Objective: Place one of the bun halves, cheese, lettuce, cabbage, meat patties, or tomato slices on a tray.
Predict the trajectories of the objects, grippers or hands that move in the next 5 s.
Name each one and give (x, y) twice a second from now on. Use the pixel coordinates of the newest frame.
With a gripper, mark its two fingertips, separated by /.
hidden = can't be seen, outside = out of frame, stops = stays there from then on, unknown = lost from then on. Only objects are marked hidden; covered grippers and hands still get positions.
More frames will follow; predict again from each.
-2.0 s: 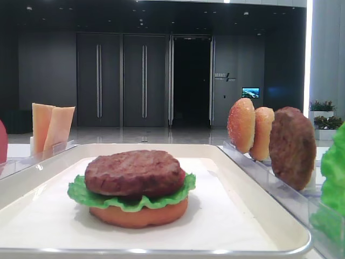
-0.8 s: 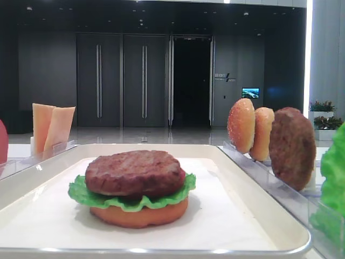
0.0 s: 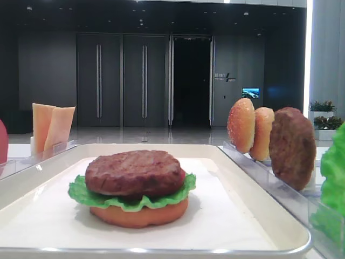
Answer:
robot's left gripper: outside outside outside outside/(0, 70) outside/(4, 85) (14, 83)/(49, 83) (40, 81)/(76, 82) (52, 98)/(87, 98) (58, 113)/(91, 114) (53, 120)/(85, 122) (51, 126)/(73, 129)

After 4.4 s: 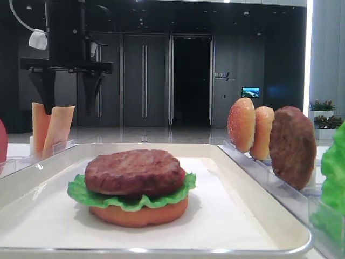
orange cheese slice: (58, 133) (56, 133) (54, 133) (54, 127) (65, 105) (77, 81) (80, 72) (83, 64) (122, 58) (128, 84) (134, 102)
robot's left gripper: (54, 119)/(87, 121) (51, 126)/(75, 129) (55, 127)/(57, 127) (54, 122)/(56, 122) (62, 91)/(64, 91) (74, 77)/(76, 77) (54, 59)/(57, 58) (76, 59)/(79, 58) (113, 56)/(116, 54) (125, 77)/(128, 74) (125, 95)/(128, 93)

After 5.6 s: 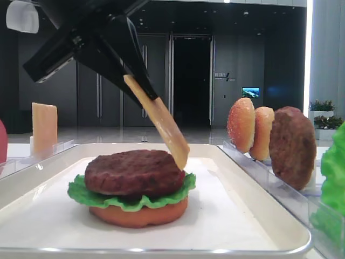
orange cheese slice: (158, 121) (157, 123) (155, 125) (152, 126) (149, 127) (146, 129) (144, 132) (141, 135) (137, 141) (134, 158) (134, 159)
robot's left gripper: (152, 112)/(155, 110) (152, 113)/(154, 111) (149, 114)/(152, 112) (145, 118)/(148, 116) (141, 120)/(144, 118) (137, 123)/(142, 120) (130, 127)/(139, 122) (120, 133)/(140, 121) (107, 139)/(135, 125) (80, 151)/(127, 131) (53, 132)/(107, 114)

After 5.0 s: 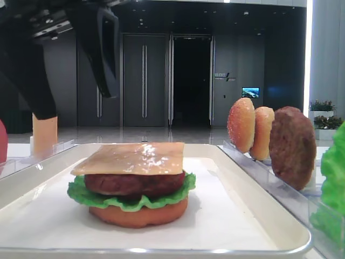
robot's left gripper: (51, 129)/(106, 112) (4, 84)/(63, 76) (20, 55)/(74, 48) outside/(26, 59) outside outside outside outside outside outside outside

